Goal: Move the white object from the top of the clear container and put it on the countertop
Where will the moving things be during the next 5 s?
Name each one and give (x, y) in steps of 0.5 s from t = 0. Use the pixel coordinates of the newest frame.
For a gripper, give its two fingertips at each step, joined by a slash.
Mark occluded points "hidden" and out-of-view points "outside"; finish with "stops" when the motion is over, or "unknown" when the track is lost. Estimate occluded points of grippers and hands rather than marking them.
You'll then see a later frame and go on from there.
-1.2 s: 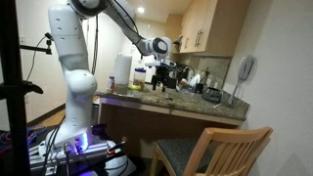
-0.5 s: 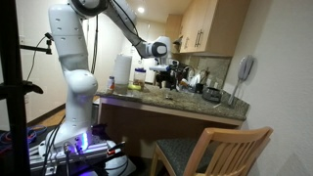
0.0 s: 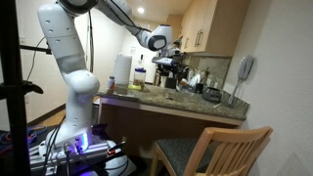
gripper: (174, 78)/(164, 76) (166, 66)/(156, 65) (158, 47)/(147, 46) (153, 54)/(142, 52) (146, 58)/(136, 57) (143, 59)/(134, 57) (144, 62)/(135, 61) (145, 66)/(136, 64) (145, 67)/(137, 66) (144, 68)/(136, 67) (143, 68)/(137, 67)

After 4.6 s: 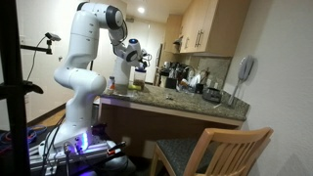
small white object: (140, 68) (140, 68) (146, 65) (153, 61) (152, 69) (148, 80) (147, 86) (147, 89) (145, 90) stops
gripper: (144, 68)/(136, 67) (142, 68)/(137, 67) (142, 68)/(138, 67) (154, 61)/(150, 61) (155, 68)/(151, 67) (148, 84)/(144, 83) (147, 85)/(143, 84) (148, 89)/(144, 88) (146, 91)/(142, 89) (148, 91)/(140, 88) (150, 86)/(142, 83)

